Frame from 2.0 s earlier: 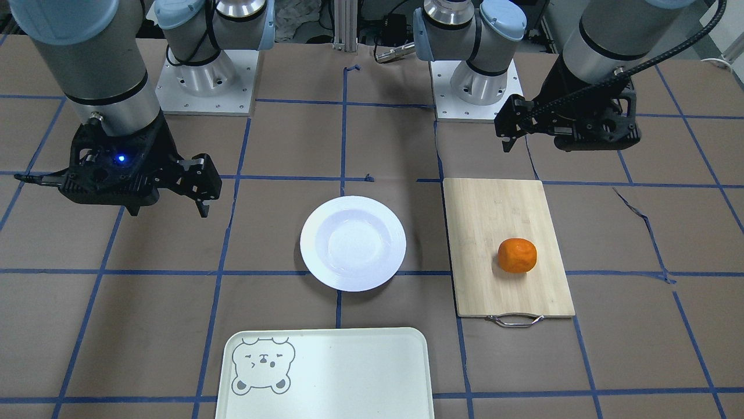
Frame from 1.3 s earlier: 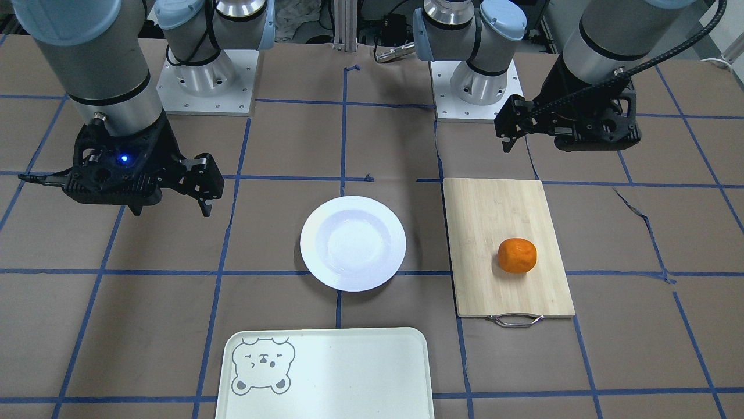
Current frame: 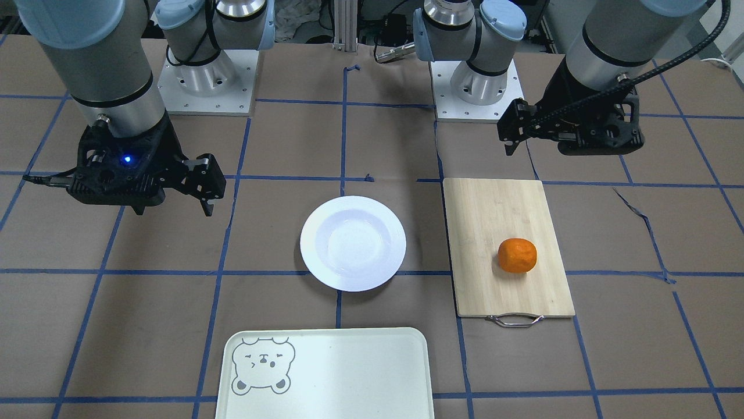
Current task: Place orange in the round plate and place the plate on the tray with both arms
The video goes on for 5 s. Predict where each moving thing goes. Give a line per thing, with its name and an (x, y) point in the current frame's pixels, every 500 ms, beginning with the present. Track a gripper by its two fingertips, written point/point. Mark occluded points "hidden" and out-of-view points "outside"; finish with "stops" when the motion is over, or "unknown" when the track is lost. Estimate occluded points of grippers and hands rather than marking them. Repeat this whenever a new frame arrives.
orange: (517, 255) (517, 255) (517, 255) (517, 255) (517, 255) (517, 255) (518, 256) (518, 257) (509, 257) (445, 252) (388, 246)
robot's left gripper: (565, 148)/(510, 149) (565, 149)/(511, 152) (566, 154)/(517, 163) (595, 197)/(551, 210) (571, 226)/(530, 236) (557, 248)/(516, 248) (540, 259)/(502, 256) (536, 259)/(500, 258) (534, 261)/(504, 261) (489, 269)/(459, 274) (399, 242)/(370, 252)

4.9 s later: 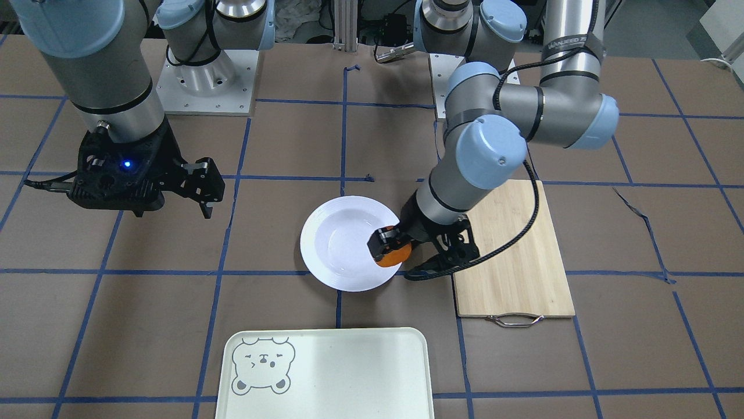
orange: (393, 249) (367, 232) (353, 248) (353, 251) stops
robot's left gripper: (412, 248)/(383, 257) (380, 230)/(352, 241) (382, 229)/(348, 243) (418, 237)/(378, 249) (512, 223)/(467, 238) (559, 201)/(519, 222) (568, 191)/(526, 210) (555, 178)/(504, 187) (549, 166)/(495, 166) stops
robot's right gripper: (208, 215)/(146, 213) (207, 215)/(146, 213) (200, 218)/(139, 215) (210, 217)/(151, 216) (263, 216)/(215, 220) (297, 230)/(260, 231) (318, 238)/(284, 237) (327, 235)/(294, 234) (331, 236)/(300, 234) (333, 236)/(309, 236) (327, 238)/(318, 237)

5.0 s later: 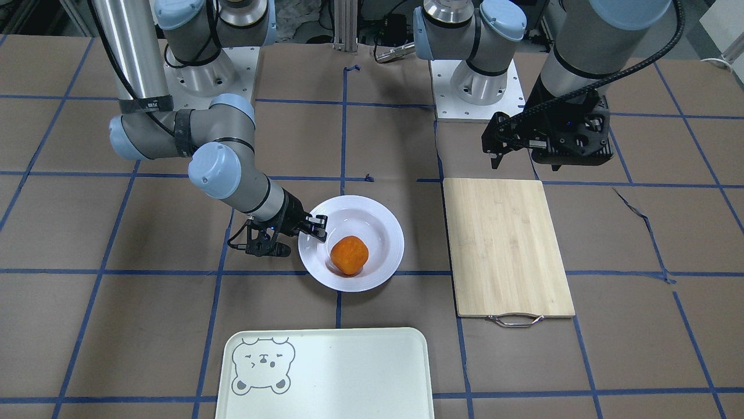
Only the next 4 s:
orange: (349, 255) (341, 276) (333, 314) (324, 378) (322, 399) (324, 403) stops
round white plate: (350, 243) (341, 262) (331, 297) (322, 358) (322, 377) (323, 381) stops
robot's right gripper: (326, 238)/(319, 238) (318, 249)/(316, 248) (299, 277)/(296, 277) (290, 353)/(287, 352) (290, 371)/(287, 370) (269, 393)/(244, 385) (222, 352)/(164, 345) (205, 228)/(140, 228) (203, 204)/(138, 205)

